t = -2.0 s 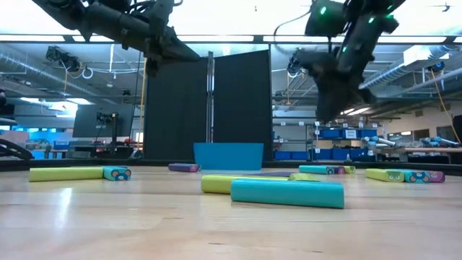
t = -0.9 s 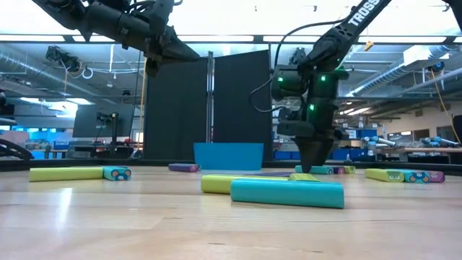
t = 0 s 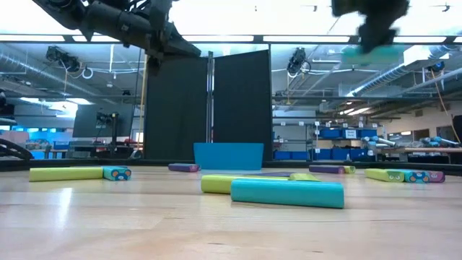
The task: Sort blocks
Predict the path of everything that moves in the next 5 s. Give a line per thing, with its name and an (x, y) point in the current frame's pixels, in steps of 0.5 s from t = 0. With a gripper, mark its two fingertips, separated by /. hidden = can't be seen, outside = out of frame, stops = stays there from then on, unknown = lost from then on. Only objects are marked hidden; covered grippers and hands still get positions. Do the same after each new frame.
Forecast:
purple block: (429, 176) (429, 176) (429, 176) (429, 176) (429, 176) (429, 176) (429, 176) (429, 176) (429, 176) (434, 173) (433, 167)
robot's left gripper: (201, 53)/(201, 53) (200, 42)/(200, 42) (197, 33)/(197, 33) (198, 33)/(198, 33) (198, 36)/(198, 36) (199, 38)/(199, 38) (199, 41)/(199, 40) stops
robot's right gripper: (366, 53)/(366, 62) outside outside outside outside outside (450, 51)/(451, 52) (393, 120)/(411, 122) (404, 166)/(427, 167) (417, 180)/(440, 181) (424, 180)/(433, 181)

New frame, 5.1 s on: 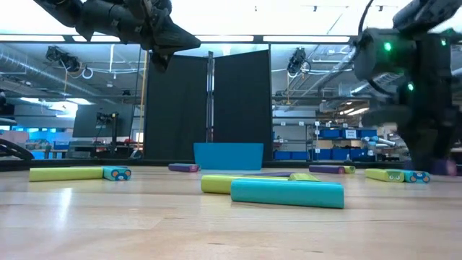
purple block: (432, 166) (321, 103) (291, 119) (262, 135) hidden hidden hidden hidden hidden hidden hidden
robot's left gripper: (200, 43)/(200, 43) (201, 49)/(201, 49) (201, 49)/(201, 49) (201, 49)/(201, 49) (201, 50)/(201, 49) (201, 50)/(201, 49) (201, 50)/(201, 50) (189, 58)/(189, 57) (131, 55)/(131, 54) (85, 65)/(85, 63) (69, 109)/(66, 99)
robot's right gripper: (422, 174)/(430, 174) (309, 105)/(314, 109) (229, 103)/(232, 107) (237, 136)/(241, 139) (251, 146)/(255, 148) (251, 145)/(258, 149) (250, 117)/(250, 117) (249, 96)/(249, 97) (269, 73)/(269, 73) (279, 64)/(279, 64) (281, 66)/(281, 66)

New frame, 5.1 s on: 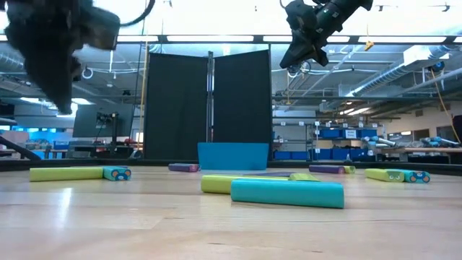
yellow-green block: (66, 174) (66, 174) (65, 174) (63, 170) (79, 112) (6, 9) hidden hidden hidden hidden hidden
robot's left gripper: (67, 117)/(65, 108) (51, 158)/(51, 153) (50, 177)/(52, 175) (51, 182)/(53, 180) (72, 117)/(67, 112) outside outside outside outside outside outside

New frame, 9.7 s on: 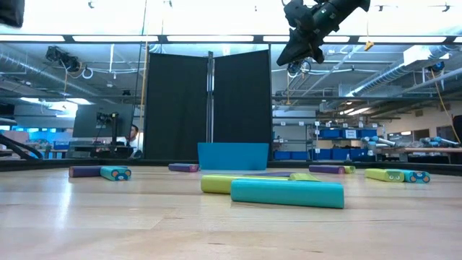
purple block: (269, 176) (269, 176) (269, 176) (269, 176) (269, 176) (269, 176) (269, 176) (269, 177) (269, 177) (265, 168) (257, 147)
yellow-green block: (305, 179) (305, 179) (305, 179) (305, 179) (305, 179) (305, 179) (306, 179) (309, 179) (312, 180) stops
robot's left gripper: outside outside outside (34, 36)/(34, 36) (138, 32)/(138, 32) (180, 31)/(180, 30) (187, 36)/(187, 35) (186, 44)/(186, 44) (185, 45)/(185, 45) (189, 41)/(189, 41) (197, 32)/(197, 32)
robot's right gripper: (278, 63)/(278, 63) (278, 63)/(278, 63) (284, 48)/(284, 49) (296, 48)/(296, 49) (282, 65)/(281, 68) (293, 92)/(288, 99) (278, 131)/(263, 137) (278, 167)/(257, 167) (280, 190)/(260, 187) (263, 164)/(257, 164) (236, 106)/(242, 111)

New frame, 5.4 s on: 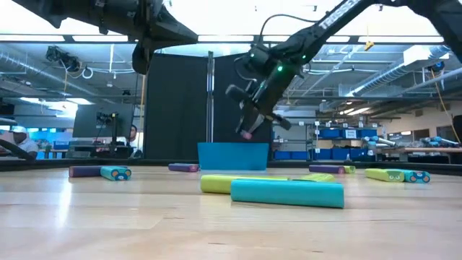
robot's right gripper: (238, 130)/(245, 134) (235, 145)/(242, 148) (240, 150)/(247, 152) (237, 156)/(245, 159) (234, 153)/(249, 158) (252, 103)/(252, 103) (274, 100)/(274, 100) (330, 94)/(330, 94) (386, 94)/(387, 94) (405, 141)/(417, 143) (394, 161)/(419, 163)

